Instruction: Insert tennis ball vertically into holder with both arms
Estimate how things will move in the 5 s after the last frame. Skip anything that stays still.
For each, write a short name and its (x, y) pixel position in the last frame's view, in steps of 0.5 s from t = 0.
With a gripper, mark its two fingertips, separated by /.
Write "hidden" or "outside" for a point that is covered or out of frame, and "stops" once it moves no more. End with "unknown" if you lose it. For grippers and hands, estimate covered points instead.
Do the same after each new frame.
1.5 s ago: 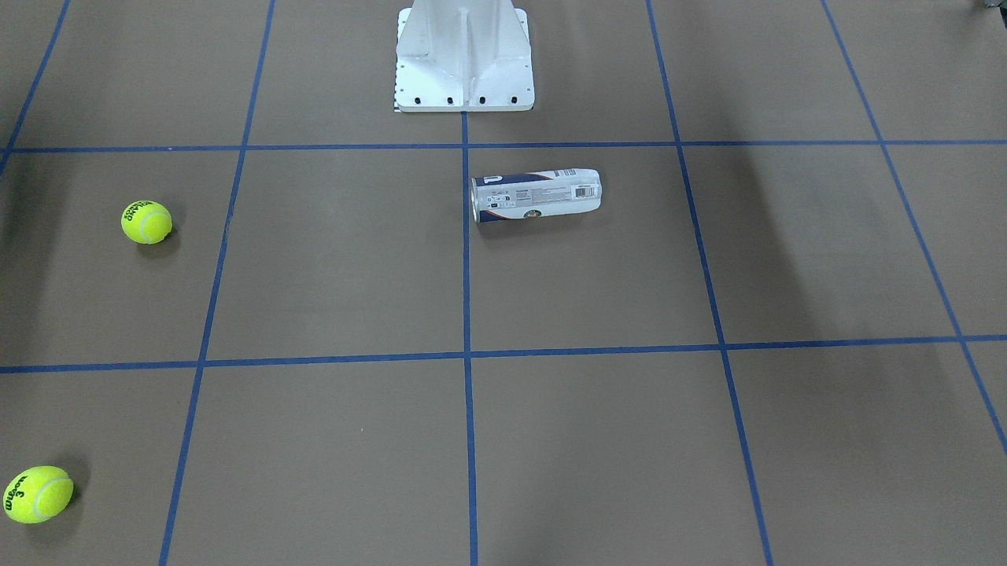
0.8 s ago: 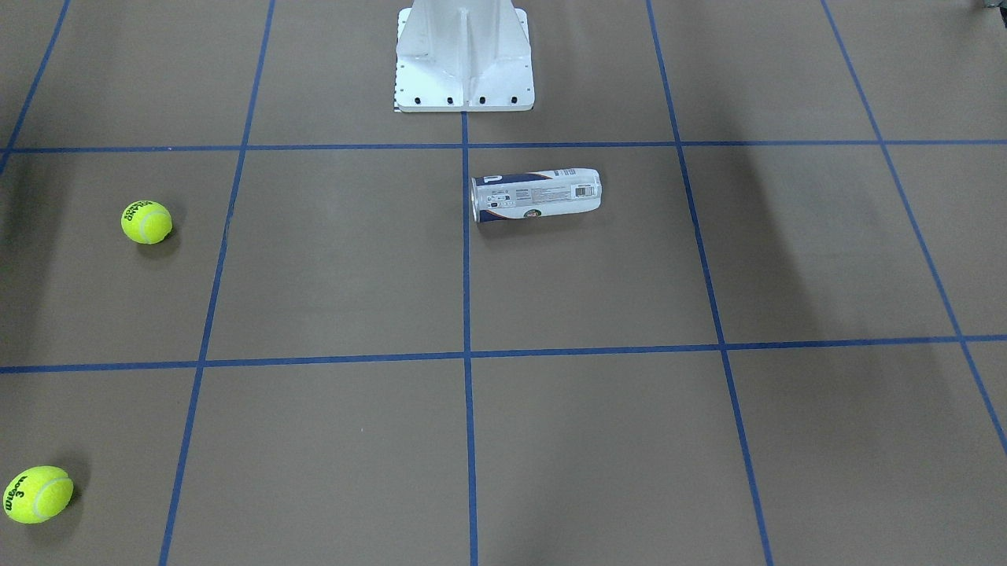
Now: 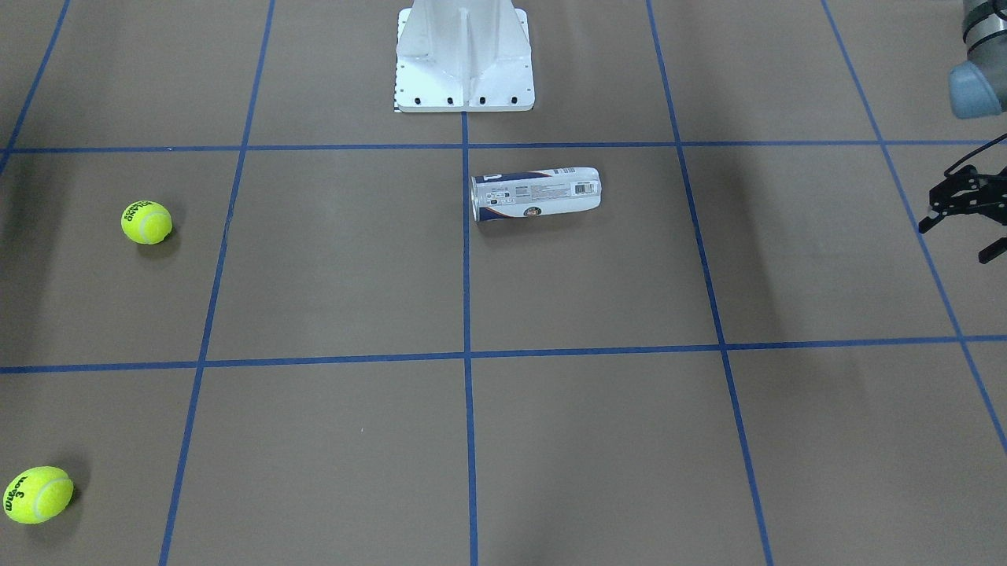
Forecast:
robot's left gripper: (975, 261)/(919, 233) (851, 295)/(800, 253) (702, 298)/(664, 250) (596, 273)/(569, 225) (547, 252)/(530, 205) (498, 222)/(490, 179) (479, 206)/(477, 166) (472, 210)/(470, 171) stops

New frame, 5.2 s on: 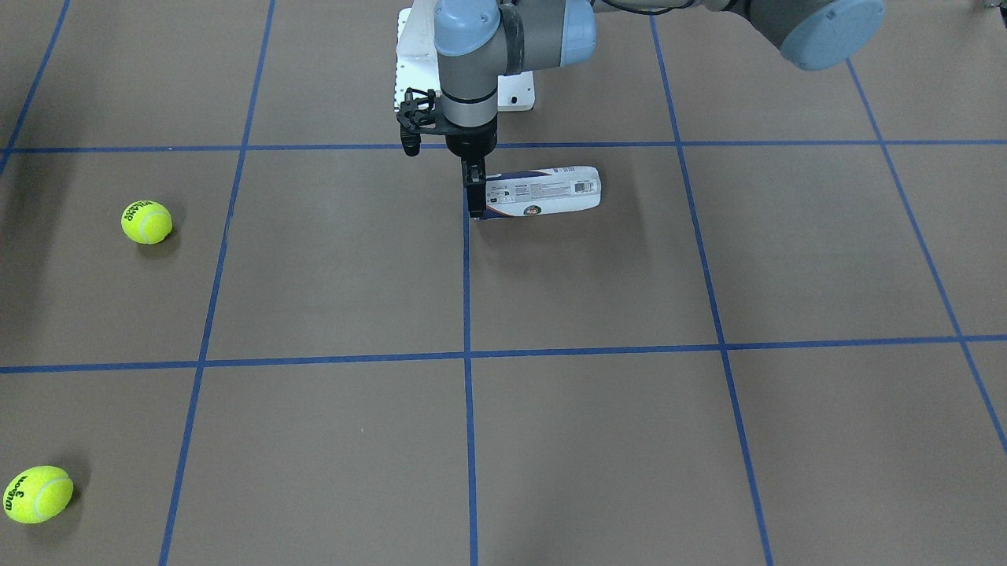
white and navy tennis ball can: (537, 195) (537, 195) (537, 195) (537, 195) (537, 195) (536, 195) (531, 192) (520, 193) (478, 209) (436, 225) (420, 234)
robot's left gripper: (475, 217)/(471, 178) (475, 222)/(471, 183) (476, 224)/(472, 185) (477, 225)/(473, 186) (477, 229)/(473, 190) (477, 231)/(473, 193) (474, 229)/(470, 195) (456, 222)/(448, 188) (427, 235)/(405, 197) (399, 250)/(364, 206) (413, 258)/(378, 211)

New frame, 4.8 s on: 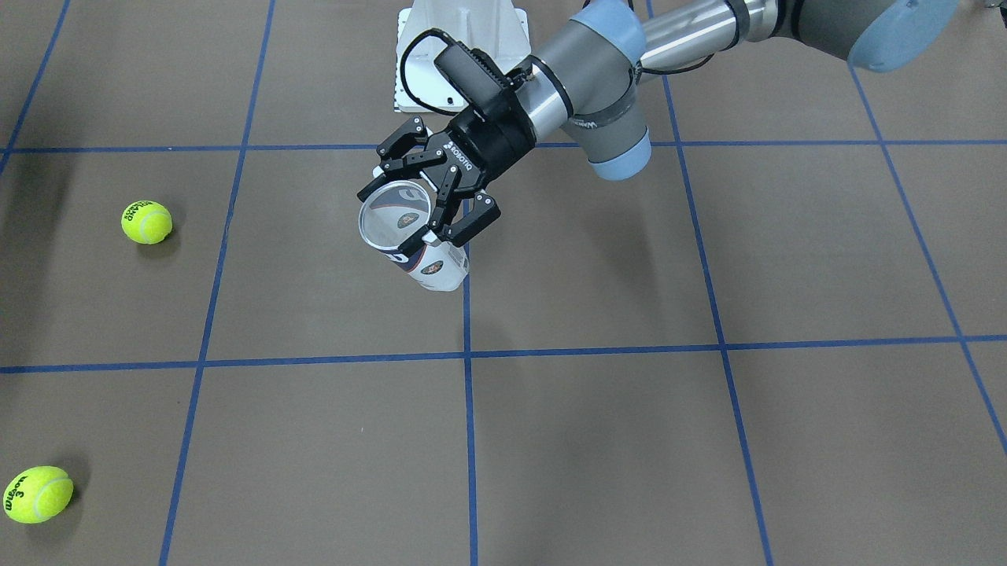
white and navy tennis ball can: (414, 234) (427, 234) (440, 233) (449, 230) (446, 222) (443, 217) (443, 217) (443, 217) (447, 219) stops
yellow tennis ball: (146, 222) (146, 222) (146, 222) (146, 222) (146, 222) (147, 222) (149, 222) (156, 222) (185, 223) (214, 224) (263, 213)
robot's left gripper: (400, 253)/(364, 207) (437, 257)/(403, 211) (452, 243)/(420, 199) (444, 230)/(415, 189) (439, 218)/(411, 177) (439, 218)/(412, 177) (439, 217)/(411, 176) (439, 217)/(411, 176) (440, 216)/(412, 175) (450, 220)/(421, 178) (454, 223)/(425, 182)
robot's right gripper: outside outside (71, 255)/(5, 277) (117, 244)/(53, 265) (140, 224)/(81, 243) (168, 223)/(110, 237) (171, 226)/(114, 239) (172, 226)/(121, 238) (176, 224)/(134, 235) (199, 234)/(156, 244) (281, 216)/(233, 222)

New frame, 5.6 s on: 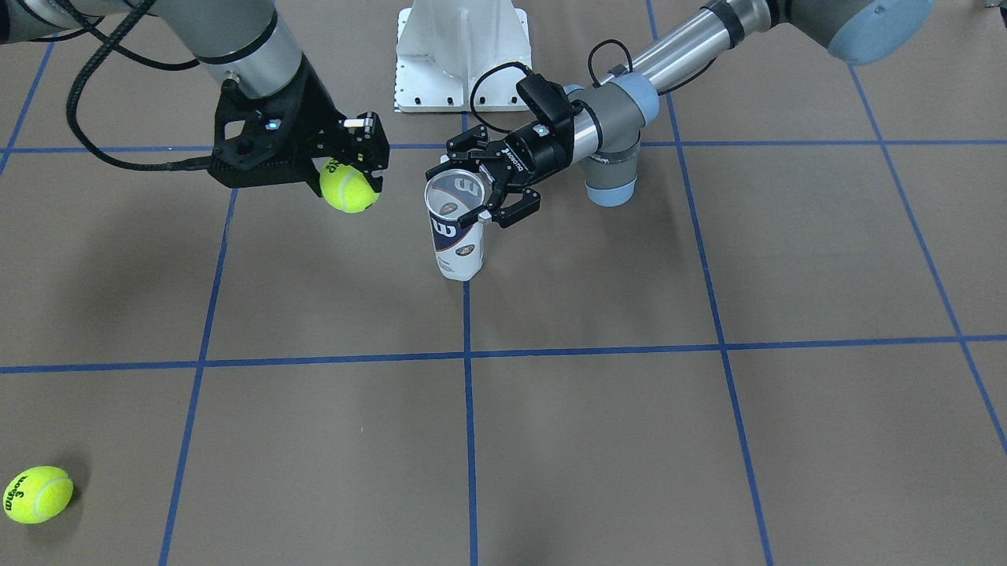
yellow tennis ball: (349, 184) (408, 172) (428, 169) (441, 169) (449, 172) (452, 183) (455, 192) hidden hidden hidden hidden
robot's right gripper: (373, 188)/(323, 193) (435, 175)/(385, 180) (451, 171)/(402, 176) (468, 171)/(419, 176) (472, 174)/(422, 178) (480, 171)/(412, 177) (479, 170)/(412, 177) (476, 170)/(408, 177) (448, 177)/(380, 182) (356, 229)/(286, 231) (151, 355)/(70, 355)

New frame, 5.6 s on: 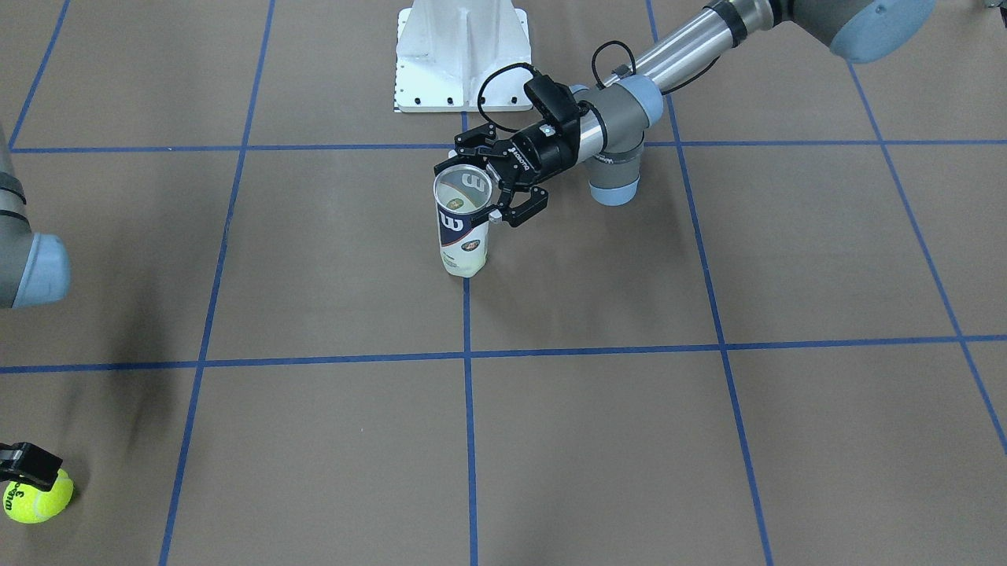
yellow tennis ball: (38, 494) (38, 494) (38, 494) (37, 494) (35, 495) (158, 381) (294, 255) (431, 165) (450, 160) (457, 163) (462, 166)
robot's right gripper: (45, 487)/outside (67, 508)/outside (64, 508)/outside (58, 514)/outside (52, 517)/(2, 508) (105, 483)/(57, 468) (294, 282)/(252, 267) (449, 176)/(407, 166) (487, 158)/(445, 151) (484, 167)/(442, 160) (481, 174)/(439, 167)

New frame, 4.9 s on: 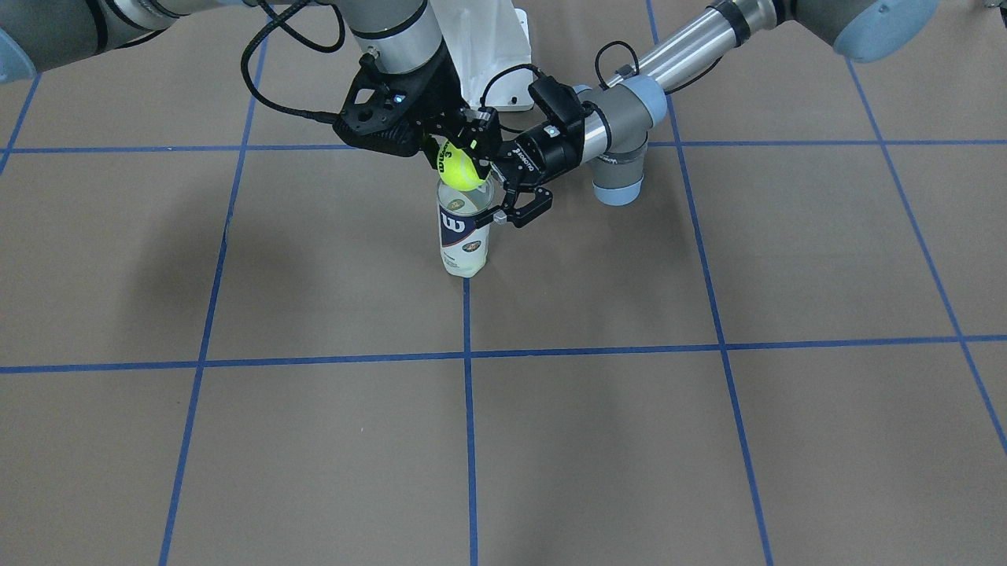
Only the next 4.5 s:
yellow tennis ball: (463, 165) (461, 172) (464, 212) stops
robot's left gripper: (472, 223)/(439, 178) (472, 223)/(440, 178) (473, 224)/(440, 179) (475, 212)/(441, 164) (570, 181)/(527, 135) (660, 181)/(602, 141) (681, 213)/(621, 183) (769, 292)/(709, 282) (884, 363)/(820, 353) (1000, 376)/(921, 366)
robot's right gripper: (481, 174)/(439, 166) (479, 182)/(437, 173) (487, 182)/(427, 170) (460, 188)/(401, 175) (422, 207)/(364, 191) (341, 244)/(279, 229) (246, 279)/(178, 267) (191, 302)/(118, 291) (110, 336)/(31, 325) outside

